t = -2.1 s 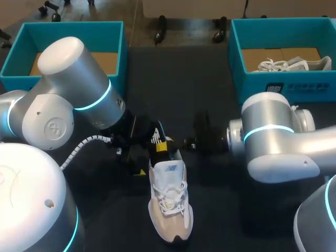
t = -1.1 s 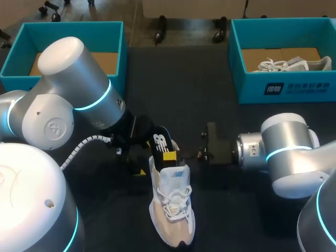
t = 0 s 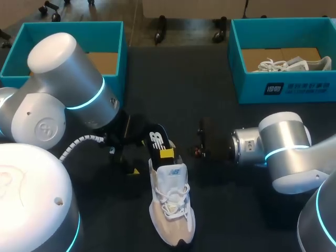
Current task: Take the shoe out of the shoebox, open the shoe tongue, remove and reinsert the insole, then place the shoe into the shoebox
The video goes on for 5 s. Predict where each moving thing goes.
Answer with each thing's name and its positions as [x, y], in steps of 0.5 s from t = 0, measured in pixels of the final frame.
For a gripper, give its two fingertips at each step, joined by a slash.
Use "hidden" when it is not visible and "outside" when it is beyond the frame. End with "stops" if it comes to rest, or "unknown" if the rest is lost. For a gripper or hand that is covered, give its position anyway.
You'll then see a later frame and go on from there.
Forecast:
robot's right gripper: [160, 155]/[160, 155] [159, 155]/[159, 155] [157, 152]/[157, 152] [161, 154]/[162, 153] [161, 150]/[165, 149] [159, 151]/[165, 150] [155, 152]/[161, 151] [155, 152]/[159, 151] [157, 151]/[158, 151] [161, 158]/[161, 158] [160, 159]/[161, 159]

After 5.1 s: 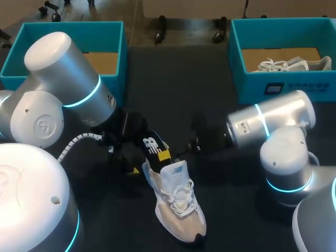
black insole: [166, 173] [165, 173] [165, 175] [165, 178] stops
robot's left gripper: [140, 147]/[136, 172] [140, 147]/[136, 172] [140, 147]/[136, 172] [140, 147]/[136, 172] [140, 147]/[136, 172] [138, 144]/[134, 169] [126, 142]/[121, 166] [110, 141]/[103, 164] [99, 142]/[88, 163] [93, 139]/[82, 157] [93, 137]/[81, 155]
robot's right gripper: [159, 158]/[161, 158] [154, 154]/[157, 154] [156, 161]/[157, 161] [158, 165]/[159, 164] [154, 158]/[161, 157] [162, 149]/[169, 148] [168, 143]/[174, 143] [164, 133]/[172, 133] [167, 128]/[169, 128] [166, 124]/[166, 124] [163, 126]/[163, 126]

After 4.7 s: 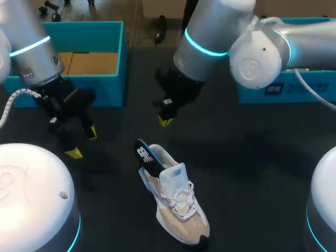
black insole: [163, 179] [163, 179] [164, 180] [164, 180] [165, 181] [166, 182] [167, 185] [169, 188] [170, 189] [171, 191] hidden
robot's left gripper: [92, 138]/[80, 156] [92, 137]/[80, 155] [87, 135]/[73, 152] [83, 133]/[67, 150] [73, 134]/[57, 151] [72, 134]/[56, 150] [73, 134]/[57, 150] [72, 133]/[57, 150] [72, 133]/[56, 150] [71, 133]/[56, 150] [70, 132]/[54, 147]
robot's right gripper: [162, 125]/[162, 125] [158, 130]/[158, 130] [144, 138]/[144, 138] [147, 148]/[147, 148] [148, 155]/[148, 155] [150, 160]/[150, 160] [151, 162]/[151, 162] [156, 166]/[156, 166] [158, 171]/[158, 171] [161, 169]/[161, 169] [165, 174]/[165, 174]

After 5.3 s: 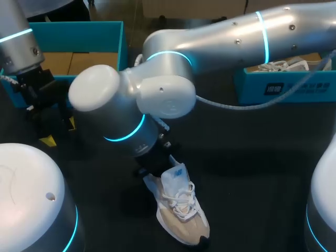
robot's left gripper: [71, 130]/[55, 145] [71, 130]/[55, 144] [70, 127]/[53, 141] [75, 125]/[59, 138] [79, 129]/[63, 142] [79, 130]/[63, 144] [78, 128]/[63, 142] [85, 128]/[70, 141] [83, 128]/[68, 142] [79, 130]/[64, 144] [78, 130]/[63, 144]
robot's right gripper: [171, 178]/[171, 178] [169, 181]/[169, 181] [170, 170]/[170, 170] [172, 183]/[172, 183] [174, 194]/[174, 194] [174, 179]/[174, 179] [177, 178]/[177, 178] [177, 194]/[177, 194] [175, 185]/[175, 185] [166, 170]/[166, 170] [168, 180]/[168, 180]

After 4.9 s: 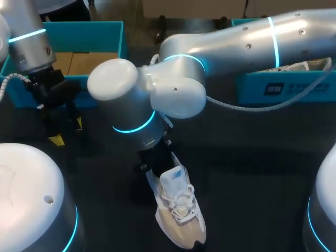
robot's left gripper: [78, 130]/[62, 144] [86, 128]/[70, 142] [87, 127]/[72, 140] [83, 126]/[68, 139] [84, 123]/[69, 136] [82, 121]/[68, 133] [85, 119]/[71, 131] [88, 119]/[74, 131] [86, 119]/[72, 131] [85, 120]/[71, 131] [81, 119]/[68, 131]
robot's right gripper: [168, 176]/[168, 176] [170, 198]/[170, 198] [163, 176]/[163, 176] [167, 163]/[167, 163] [164, 156]/[164, 156] [162, 160]/[162, 160] [163, 168]/[163, 168] [161, 159]/[161, 159] [160, 156]/[160, 156] [161, 153]/[161, 153] [157, 152]/[157, 152]

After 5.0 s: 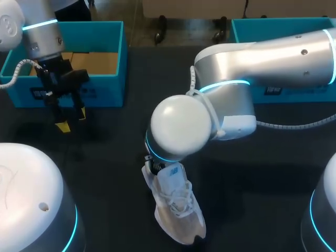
robot's left gripper: [81, 119]/[68, 131] [81, 119]/[68, 130] [82, 120]/[69, 132] [89, 121]/[75, 132] [97, 123]/[83, 134] [92, 125]/[80, 137] [90, 126]/[78, 138] [86, 127]/[73, 138] [83, 125]/[71, 136] [88, 125]/[75, 136] [97, 126]/[84, 136]
robot's right gripper: [157, 152]/[157, 152] [158, 156]/[158, 156] [155, 166]/[155, 166] [160, 176]/[160, 176] [163, 181]/[163, 181] [158, 163]/[158, 163] [155, 157]/[155, 157] [150, 157]/[150, 157] [153, 163]/[153, 163] [154, 170]/[154, 170] [161, 184]/[161, 184]

